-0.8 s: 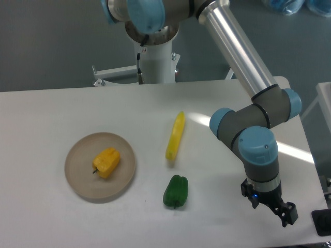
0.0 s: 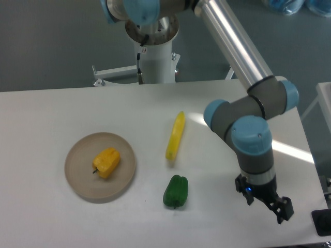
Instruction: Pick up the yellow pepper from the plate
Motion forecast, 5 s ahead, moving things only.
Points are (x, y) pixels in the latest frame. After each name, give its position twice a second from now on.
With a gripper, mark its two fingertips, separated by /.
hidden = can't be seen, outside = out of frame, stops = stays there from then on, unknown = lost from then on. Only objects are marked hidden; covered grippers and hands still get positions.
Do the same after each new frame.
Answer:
yellow bell pepper: (107, 162) (107, 162) (107, 162) (107, 162) (107, 162) (107, 162) (107, 162) (107, 162) (106, 163) (105, 164) (132, 158)
gripper: (282, 223)/(253, 205) (254, 184)/(224, 170) (195, 156)/(166, 145) (155, 159)/(128, 147) (130, 160)/(106, 147) (122, 162)/(100, 149) (119, 161)/(98, 147) (120, 164)/(99, 150) (116, 164)/(102, 154) (115, 163)/(103, 156) (118, 163)/(106, 155)

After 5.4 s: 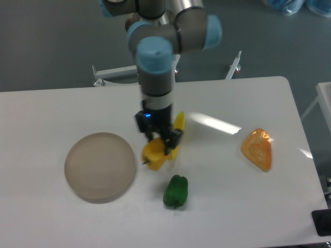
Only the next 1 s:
yellow bell pepper: (156, 153) (209, 148) (236, 163)
gripper: (168, 153)/(155, 146) (220, 145)/(205, 139) (248, 163)/(233, 156)

